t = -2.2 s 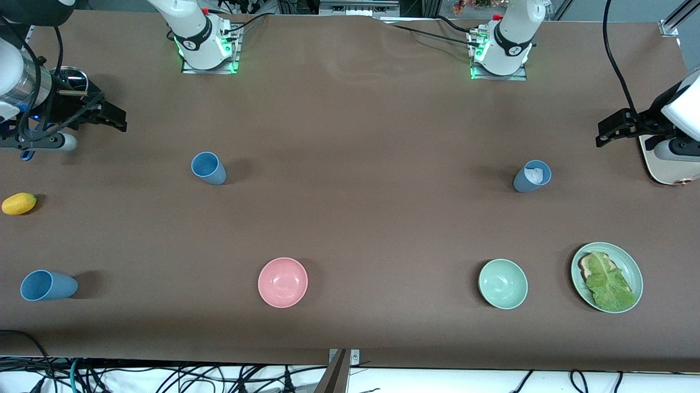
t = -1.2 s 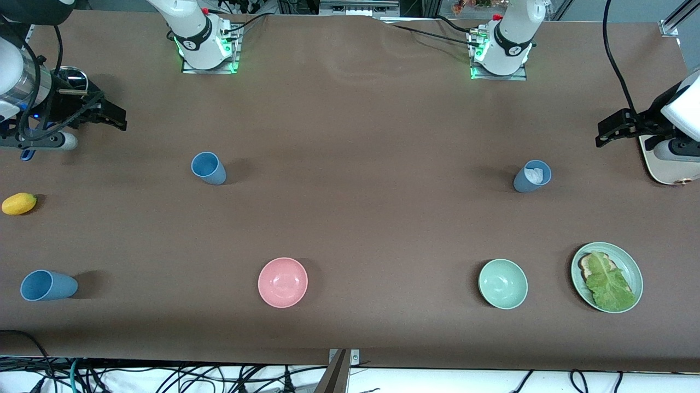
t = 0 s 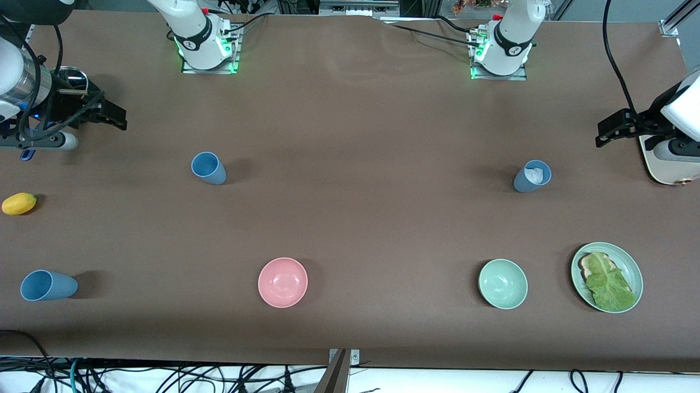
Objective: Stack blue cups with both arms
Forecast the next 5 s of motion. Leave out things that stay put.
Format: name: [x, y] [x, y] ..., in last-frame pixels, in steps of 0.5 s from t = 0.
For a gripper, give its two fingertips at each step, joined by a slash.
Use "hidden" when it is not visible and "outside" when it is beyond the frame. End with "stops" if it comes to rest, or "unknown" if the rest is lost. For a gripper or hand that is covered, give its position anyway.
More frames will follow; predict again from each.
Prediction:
robot's left gripper: [598, 142]/[644, 145] [598, 142]/[644, 145] [590, 157]/[631, 157] [560, 175]/[597, 174] [523, 174]/[556, 170] [513, 171]/[543, 166] [507, 173]/[536, 168] [507, 173]/[529, 170] [519, 172]/[520, 172] [522, 177]/[523, 177] [482, 174]/[482, 174]

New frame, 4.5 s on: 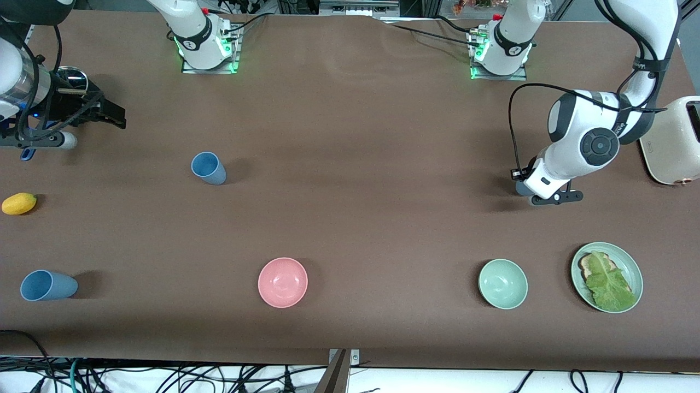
blue cup with white paper inside: [533, 180] hidden hidden hidden hidden hidden hidden hidden [365, 156] stops
robot's left gripper: [522, 178]/[523, 177] [481, 174]/[482, 174] [402, 156]/[402, 156] [369, 149]/[370, 149] [356, 153]/[356, 153] [350, 160]/[359, 156] [341, 162]/[368, 151] [363, 179]/[393, 164] [445, 201]/[477, 190] [538, 214]/[571, 209] [583, 208]/[619, 204]
robot's right gripper: [80, 123]/[123, 125] [80, 123]/[124, 124] [81, 123]/[124, 124] [81, 123]/[124, 124] [76, 122]/[119, 125] [78, 126]/[120, 129] [87, 127]/[128, 129] [124, 140]/[162, 138] [156, 152]/[189, 149] [164, 158]/[194, 155] [168, 164]/[197, 161]

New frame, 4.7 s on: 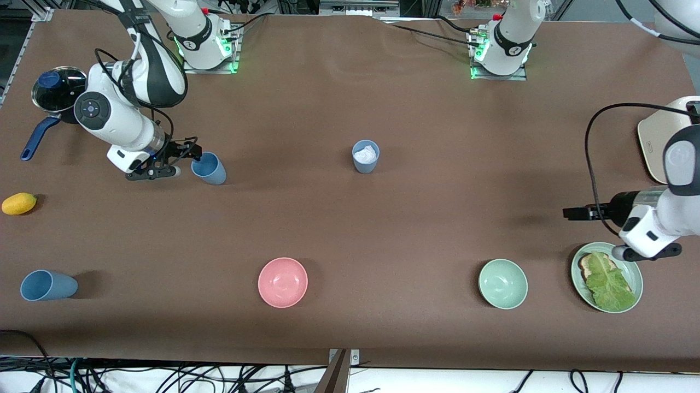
empty blue cup: [209, 168] [209, 168] [206, 165] [204, 163] [241, 156] [316, 147] [348, 144] [366, 144] stops
robot's left gripper: [565, 212]/[597, 208] [594, 200]/[632, 200] [609, 172]/[652, 174] [612, 143]/[656, 146] [606, 140]/[651, 144] stops
robot's right gripper: [167, 161]/[197, 158] [173, 167]/[198, 165] [187, 167]/[194, 167] [188, 162]/[189, 162] [225, 154]/[226, 154] [303, 139]/[305, 140] [349, 135]/[351, 135] [353, 134]/[355, 135] [354, 135]/[355, 136] [352, 137]/[357, 139] [344, 134]/[364, 145]

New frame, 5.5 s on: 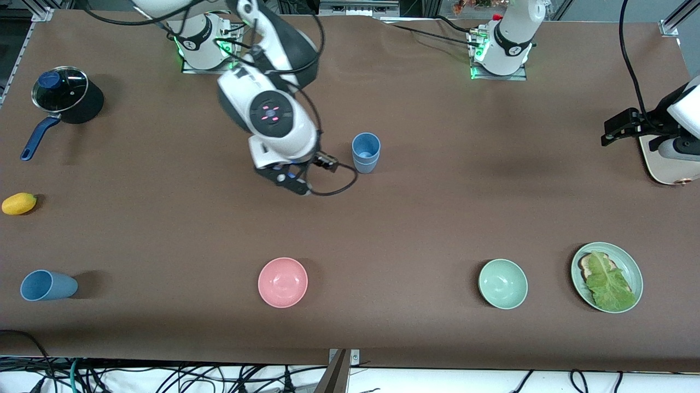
robot's right gripper: [300, 151]/[327, 165] [218, 150]/[255, 160] [109, 135]/[150, 141] [69, 124]/[109, 128] [66, 124]/[106, 128] [53, 116]/[95, 122] [44, 83]/[88, 87] [48, 102]/[91, 106] [50, 116]/[93, 120] [64, 118]/[105, 121] [62, 113]/[103, 116]

